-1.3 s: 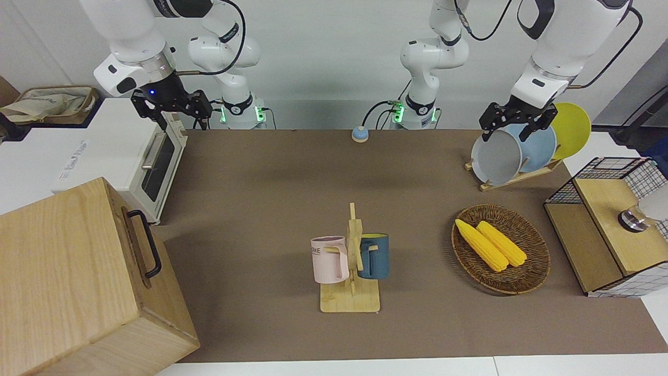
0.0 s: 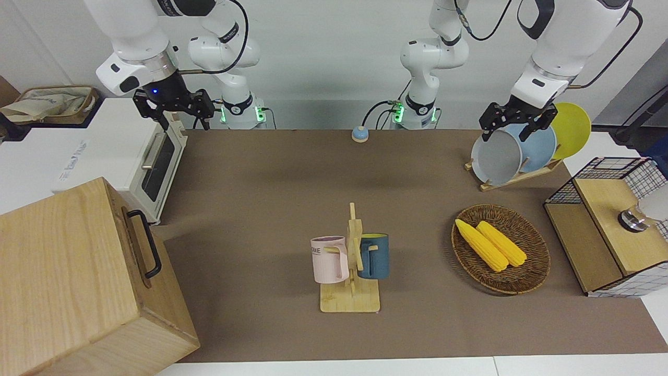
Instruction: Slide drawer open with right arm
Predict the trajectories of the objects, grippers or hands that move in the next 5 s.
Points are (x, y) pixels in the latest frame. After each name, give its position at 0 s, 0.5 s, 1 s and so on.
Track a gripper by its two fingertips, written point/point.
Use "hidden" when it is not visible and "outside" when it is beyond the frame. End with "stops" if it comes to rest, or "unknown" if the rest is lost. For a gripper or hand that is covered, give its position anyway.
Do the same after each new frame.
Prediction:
wooden drawer with black handle: (83, 280) (83, 280) (83, 280) (83, 280) (83, 280) (83, 280) (83, 280) (83, 280) (99, 273) (122, 263) (147, 251)
left gripper: (166, 129)/(207, 128) (166, 129)/(207, 129) (165, 128)/(211, 136) (166, 165)/(202, 175) (167, 202)/(193, 214) (166, 219)/(189, 232) (144, 227)/(168, 244) (141, 240)/(155, 252) (160, 238)/(169, 247) (186, 228)/(193, 236) (213, 218)/(219, 225)

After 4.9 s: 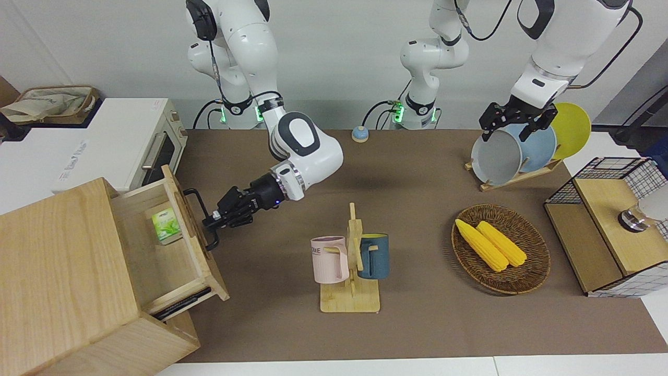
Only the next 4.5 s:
wooden drawer with black handle: (139, 255) (169, 241) (189, 232) stops
small green packet: (166, 226) (199, 211) (219, 202) stops
left gripper: (205, 221)/(211, 229) (237, 207)/(243, 214) (259, 198)/(264, 205) (262, 195)/(269, 206) (269, 188)/(282, 203) (283, 177)/(301, 193) (281, 169)/(308, 182) (260, 158)/(296, 167) (239, 148)/(279, 154) (208, 143)/(250, 146)

